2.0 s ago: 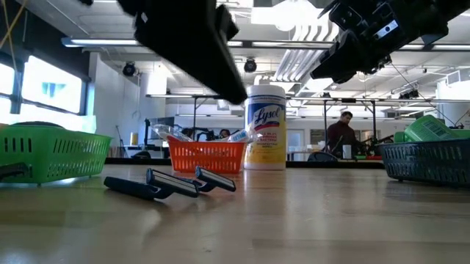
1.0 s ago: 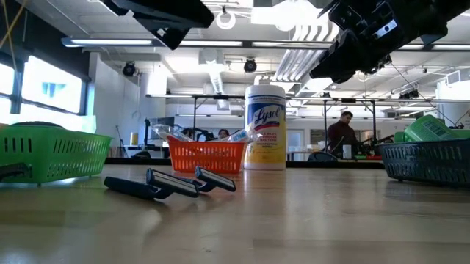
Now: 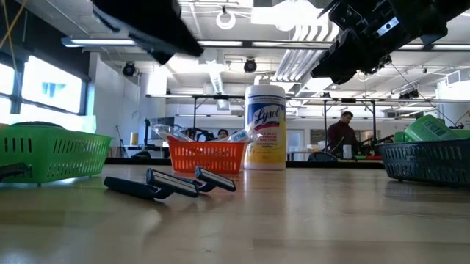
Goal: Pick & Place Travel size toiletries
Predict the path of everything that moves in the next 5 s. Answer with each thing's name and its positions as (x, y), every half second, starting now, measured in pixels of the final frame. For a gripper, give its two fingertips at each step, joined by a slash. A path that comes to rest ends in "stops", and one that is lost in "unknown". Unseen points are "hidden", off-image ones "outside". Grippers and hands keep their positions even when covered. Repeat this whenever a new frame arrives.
blue disposable razor: (194, 181) (194, 181) (194, 181) (194, 181) (194, 181) (181, 181) (171, 182) stops
robot's left gripper: (204, 52)/(203, 50) (202, 100)/(193, 92) (187, 121)/(171, 117) (193, 146)/(177, 147) (189, 165)/(173, 170) (184, 176)/(167, 184) (181, 185)/(163, 193) (180, 186)/(162, 194) (181, 186)/(163, 194) (180, 186)/(163, 194) (175, 189)/(166, 193)

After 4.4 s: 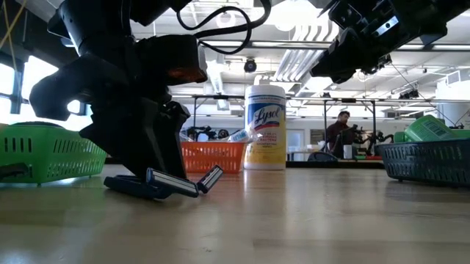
robot's left gripper: (180, 186)/(163, 194) (176, 189)/(165, 193) (175, 189)/(168, 192) (179, 187)/(174, 189) (193, 144)/(189, 143) (188, 130)/(185, 127) (188, 136)/(180, 134) (190, 136)/(181, 133) (175, 179)/(164, 183) (172, 190)/(161, 197) (169, 193)/(162, 197)

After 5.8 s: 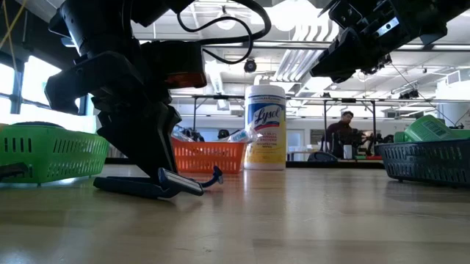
blue disposable razor: (165, 180) (130, 144) (95, 108) (29, 94) (12, 82) hidden hidden hidden hidden hidden hidden
robot's left gripper: (165, 196)/(162, 197) (167, 188)/(165, 189) (145, 111)/(144, 109) outside outside outside outside outside outside (79, 18)/outside (201, 34)/(214, 22)
robot's right gripper: (312, 74)/(312, 75) (312, 75)/(312, 75) (312, 75)/(312, 75) (312, 75)/(312, 75) (310, 72)/(310, 72) (310, 71)/(310, 71) (310, 71)/(310, 71) outside (320, 29)/(320, 29) stops

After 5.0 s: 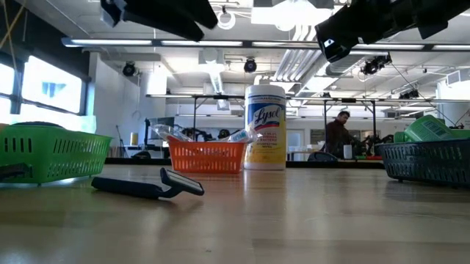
robot's left gripper: (201, 34)/(214, 22) (211, 66)/(221, 57) (188, 91)/(185, 82) (174, 98)/(164, 92) (172, 123)/(159, 124) (165, 148)/(150, 155) (168, 166)/(156, 172) (160, 173)/(142, 177) stops
robot's right gripper: (317, 31)/(317, 31) (318, 33)/(318, 33) (318, 33)/(318, 33) (318, 33)/(318, 33) (318, 33)/(318, 33) (318, 33)/(318, 33) (319, 35)/(319, 35) (322, 42)/(322, 42) stops

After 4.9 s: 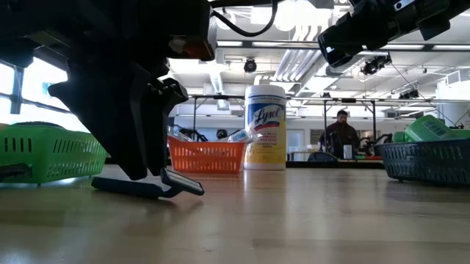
blue disposable razor: (148, 186) (148, 186) (148, 186) (148, 186) (148, 186) (143, 187) (133, 188) (127, 188) (63, 100) (11, 71) hidden
robot's left gripper: (160, 173)/(142, 177) (162, 172)/(146, 176) (158, 174)/(141, 177) (158, 173)/(141, 177) (156, 184)/(137, 189) (148, 208)/(128, 217) (143, 213)/(138, 215) (154, 200)/(151, 201) (89, 113)/(86, 113) outside outside

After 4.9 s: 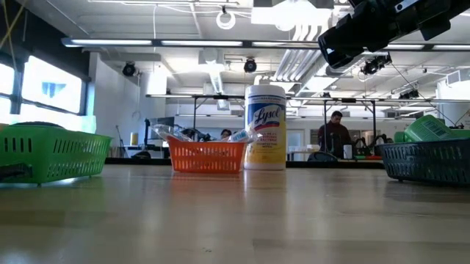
black razor: (12, 171) (12, 171) (12, 171) (12, 171) (12, 171) (12, 171) (12, 171) (12, 171) (12, 171) (11, 173) (21, 181)
robot's left gripper: outside outside outside outside (27, 81)/(41, 79) (117, 91)/(117, 91) (38, 172)/(38, 172) outside outside outside outside

